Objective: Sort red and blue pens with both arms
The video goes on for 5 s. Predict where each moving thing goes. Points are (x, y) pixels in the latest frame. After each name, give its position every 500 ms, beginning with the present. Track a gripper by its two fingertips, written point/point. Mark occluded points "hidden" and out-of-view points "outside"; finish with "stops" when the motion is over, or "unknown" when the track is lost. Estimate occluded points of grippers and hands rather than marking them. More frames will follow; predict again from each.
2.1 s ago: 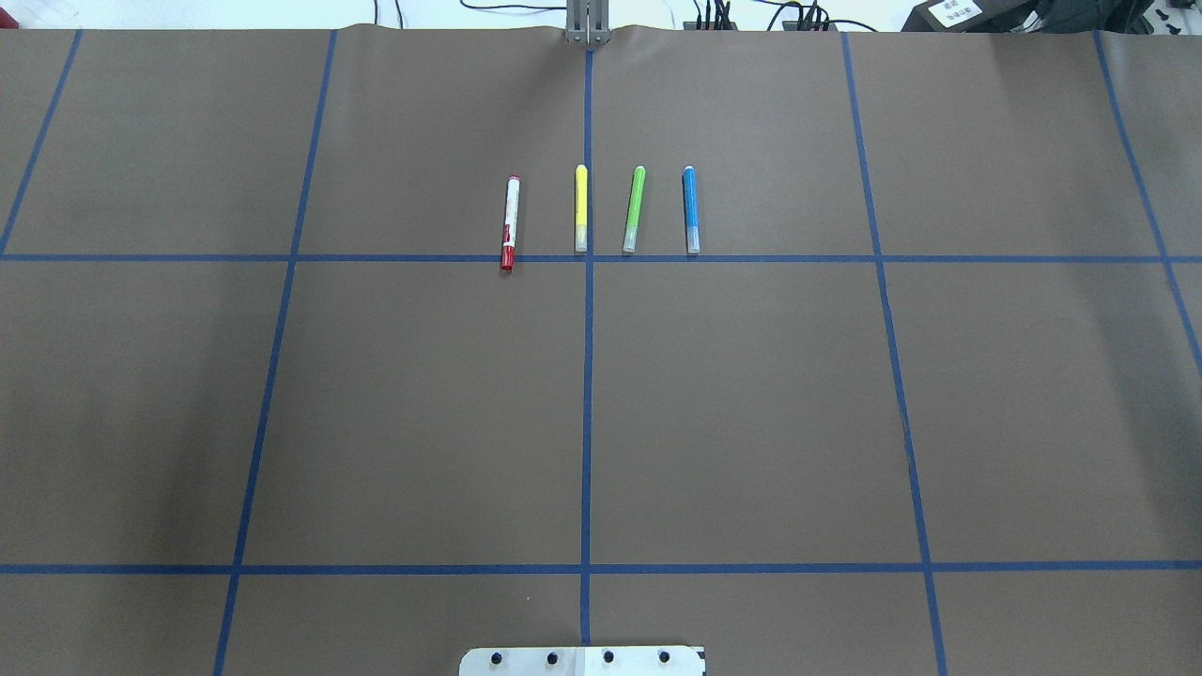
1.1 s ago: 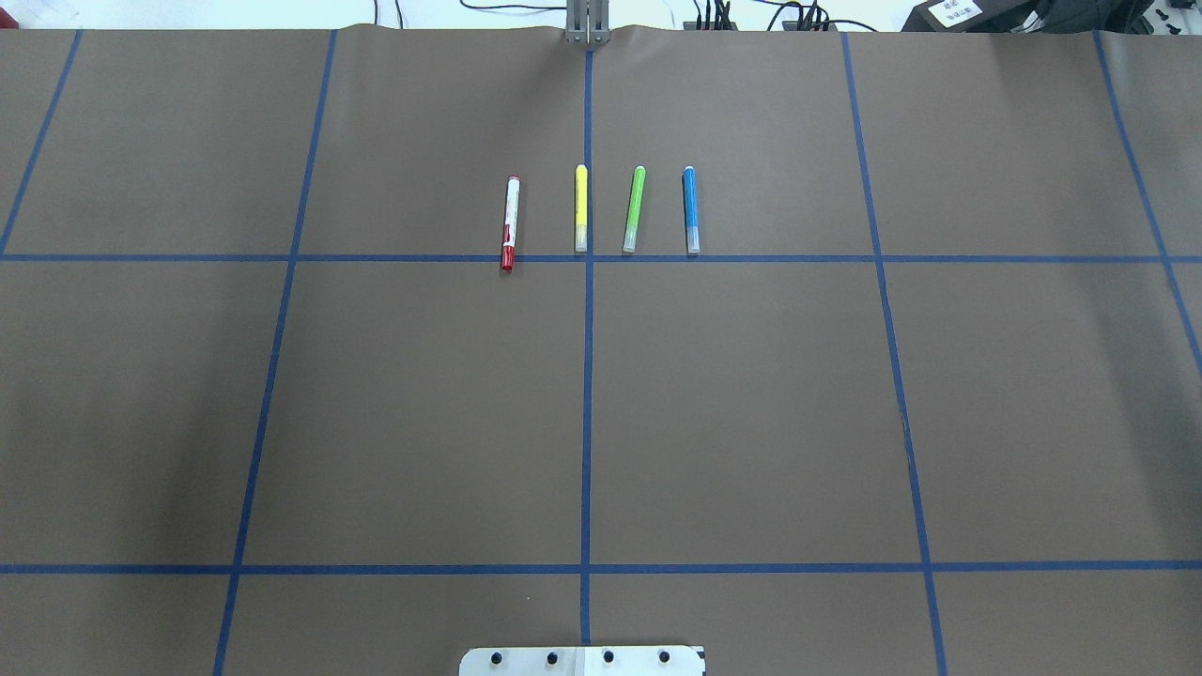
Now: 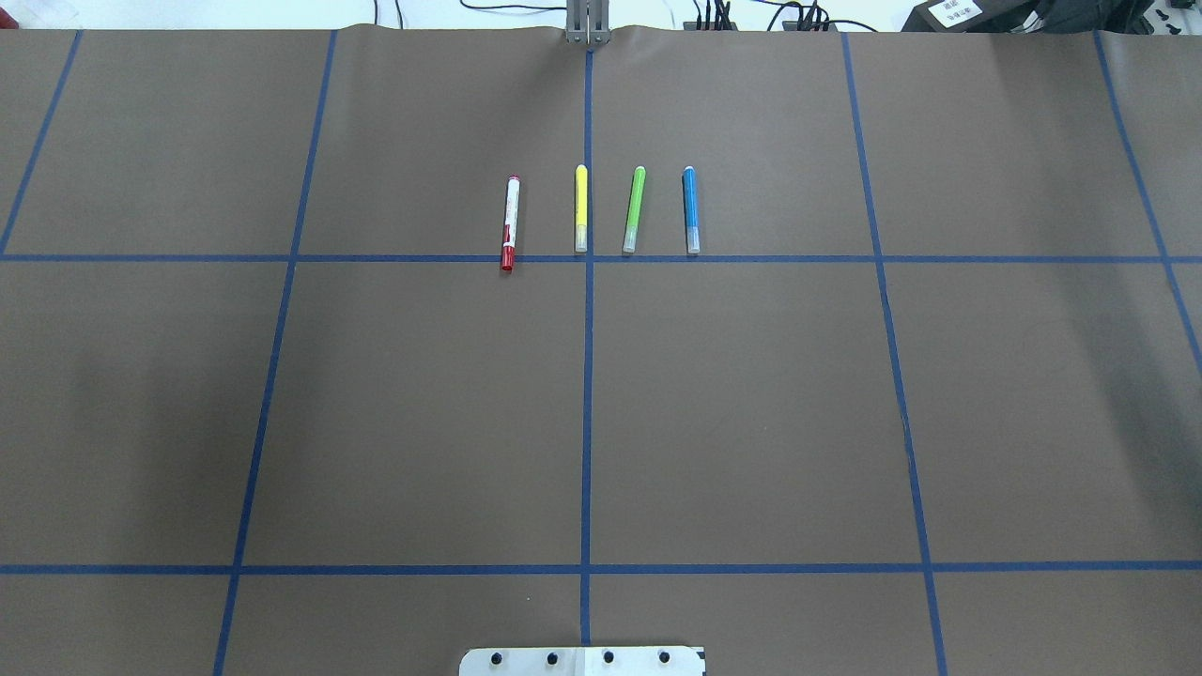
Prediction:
robot's left gripper: outside outside (111, 94)/(184, 109) (292, 100)/(360, 112) (396, 138)/(461, 150) (439, 179)/(502, 190) (459, 197)/(520, 208) (464, 203)/(525, 214) (473, 218)/(529, 227) (486, 236)/(532, 242) (504, 239)/(517, 240)
robot's right gripper: outside outside (1148, 162)/outside (1106, 172)/(1172, 172) (1000, 166)/(1067, 169) (898, 165)/(967, 170) (831, 168)/(902, 173) (792, 175)/(862, 178) (775, 174)/(844, 177) stops

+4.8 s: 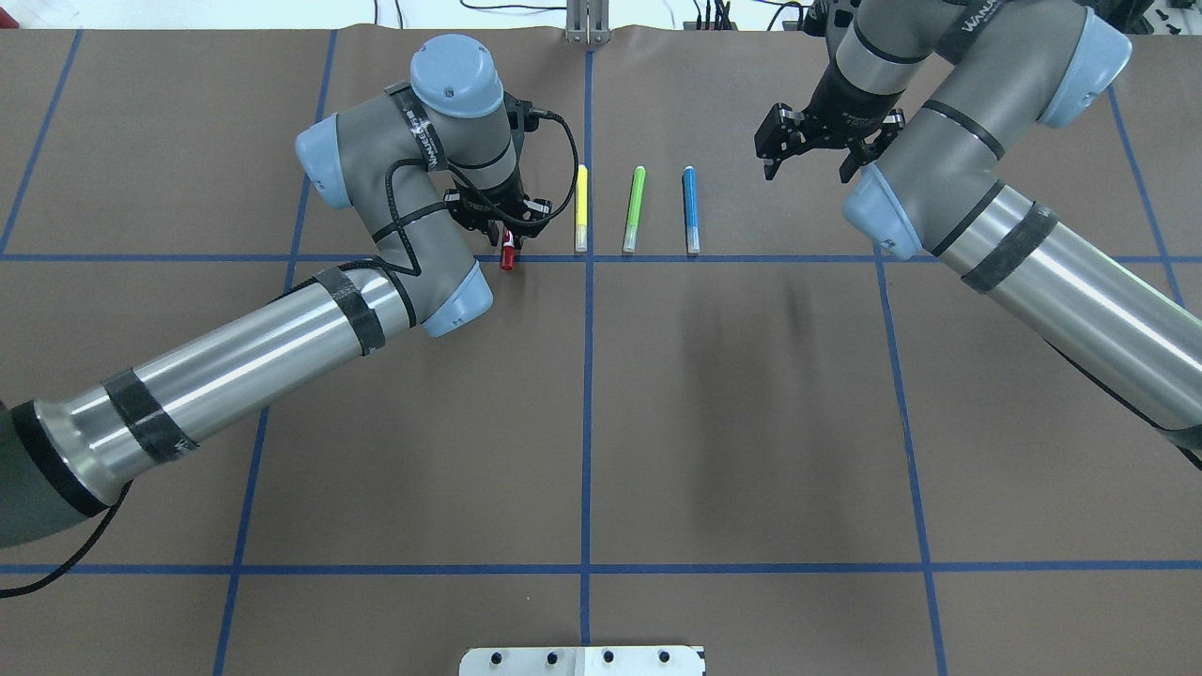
red and white marker: (509, 223) (502, 194) (464, 139) (436, 118) (413, 99) (411, 99) (409, 98) (406, 98) (406, 98) (404, 98) (396, 96)
blue pen: (691, 210) (691, 210) (691, 210) (691, 210) (691, 210) (691, 210) (691, 210) (691, 210) (691, 210) (695, 210) (703, 186)
robot's left gripper: (494, 240)/(524, 243) (502, 216)/(513, 216) (463, 158)/(474, 157) (424, 128)/(436, 127) (413, 121)/(424, 120) (411, 121)/(422, 120) (409, 121)/(421, 120) (406, 120)/(417, 119) stops
robot's right gripper: (769, 176)/(838, 179) (770, 177)/(839, 179) (747, 192)/(815, 194) (684, 196)/(749, 202) (676, 217)/(733, 220) (686, 223)/(722, 224) (681, 227)/(718, 228) (675, 232)/(709, 233) (677, 235)/(709, 235) (688, 237)/(700, 237) (691, 220)/(703, 219)

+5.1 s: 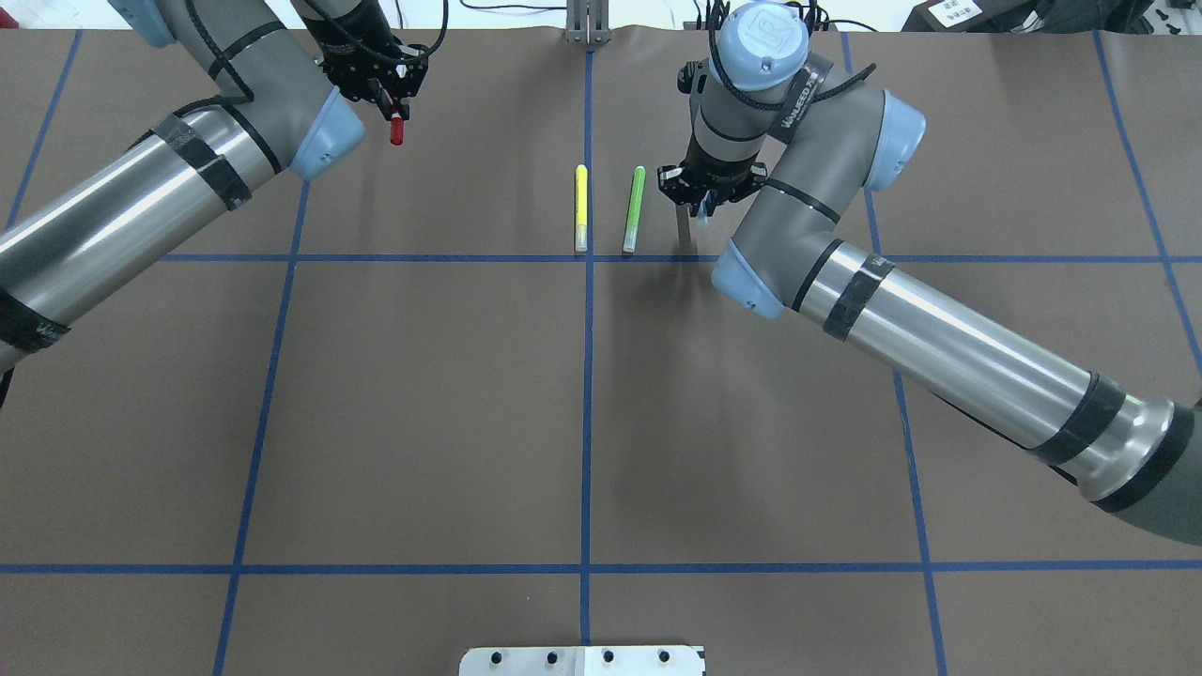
red and white marker: (394, 96) (337, 88) (223, 60) hidden hidden hidden hidden hidden hidden hidden hidden
blue pen: (704, 182) (767, 146) (889, 139) (1039, 159) (1123, 171) hidden hidden hidden hidden hidden hidden
robot's left gripper: (394, 118)/(406, 117) (335, 112)/(347, 110) (209, 77)/(221, 78) (64, 58)/(78, 61) outside outside outside outside outside outside outside
robot's right gripper: (694, 214)/(706, 213) (758, 182)/(771, 180) (882, 172)/(895, 169) (1042, 167)/(1056, 160) outside outside outside outside outside outside outside

